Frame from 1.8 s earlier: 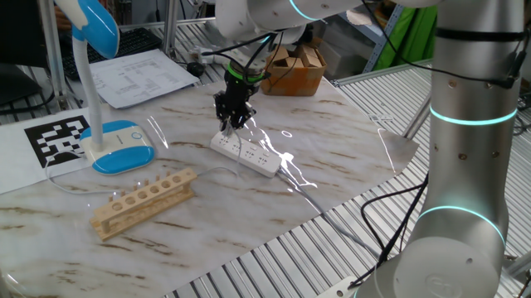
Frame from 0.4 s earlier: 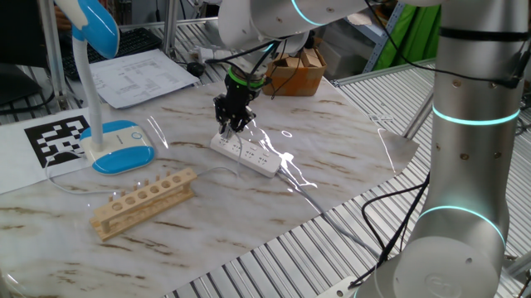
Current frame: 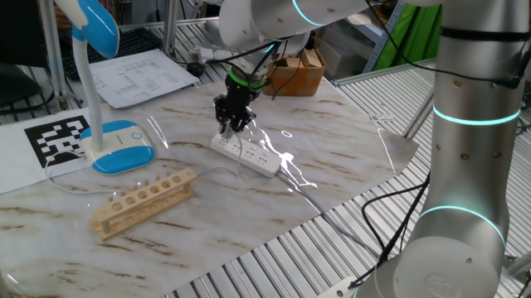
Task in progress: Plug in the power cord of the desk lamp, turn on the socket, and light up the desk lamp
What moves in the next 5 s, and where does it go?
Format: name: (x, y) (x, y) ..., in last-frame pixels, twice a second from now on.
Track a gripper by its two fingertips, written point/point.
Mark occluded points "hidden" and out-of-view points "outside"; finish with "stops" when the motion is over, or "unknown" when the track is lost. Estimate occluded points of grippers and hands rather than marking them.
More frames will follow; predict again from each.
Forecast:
gripper: (224, 132)/(228, 135) (223, 132)/(228, 135) (223, 132)/(228, 135) (223, 134)/(227, 137) (222, 136)/(226, 139) (222, 134)/(227, 137) (222, 120)/(238, 130) (223, 117)/(239, 125) (230, 121)/(233, 122) stops

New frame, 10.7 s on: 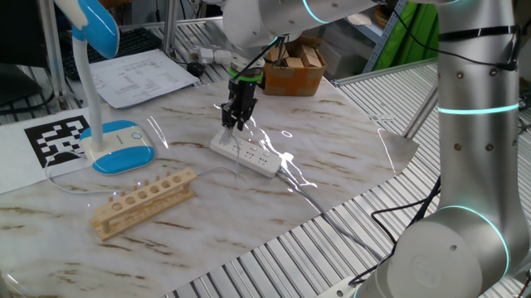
gripper: (230, 134)/(239, 129) (231, 134)/(239, 130) (231, 137)/(240, 132) (231, 134)/(240, 130) (232, 128)/(240, 125) (230, 122)/(231, 122) (222, 120)/(222, 120) (209, 126)/(209, 126) (196, 136)/(196, 136) (187, 138)/(187, 138) (183, 132)/(183, 132)

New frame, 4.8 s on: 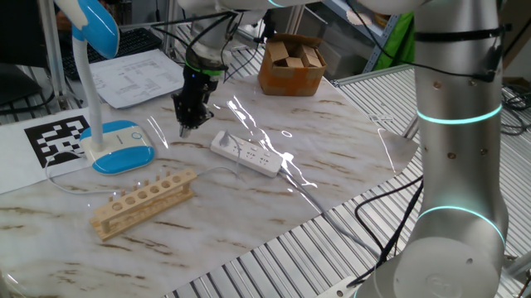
gripper: (184, 136)/(184, 136) (182, 129)/(182, 129) (182, 129)/(182, 129) (182, 130)/(182, 130) (166, 137)/(166, 137) (160, 139)/(160, 139) (148, 134)/(148, 134) (146, 134)/(146, 134) (143, 134)/(143, 134) (140, 132)/(140, 132) (139, 132)/(139, 132)

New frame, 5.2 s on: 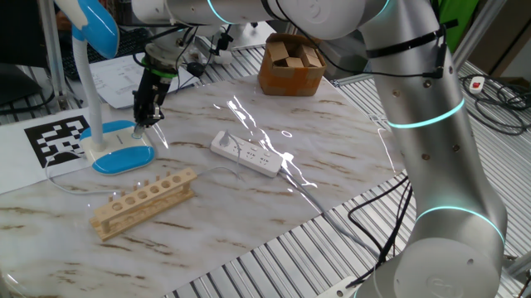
gripper: (139, 133)/(139, 133) (136, 135)/(136, 135) (135, 130)/(135, 130) (138, 123)/(138, 123) (141, 118)/(141, 118) (154, 120)/(154, 120) (171, 123)/(171, 123) (185, 134)/(185, 134) (193, 142)/(193, 142) stops

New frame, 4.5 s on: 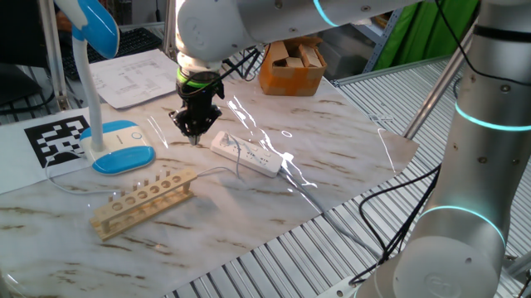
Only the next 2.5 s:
gripper: (194, 143)/(194, 143) (193, 143)/(193, 143) (218, 140)/(218, 140) (240, 133)/(240, 133) (242, 130)/(242, 130) (240, 133)/(246, 130)

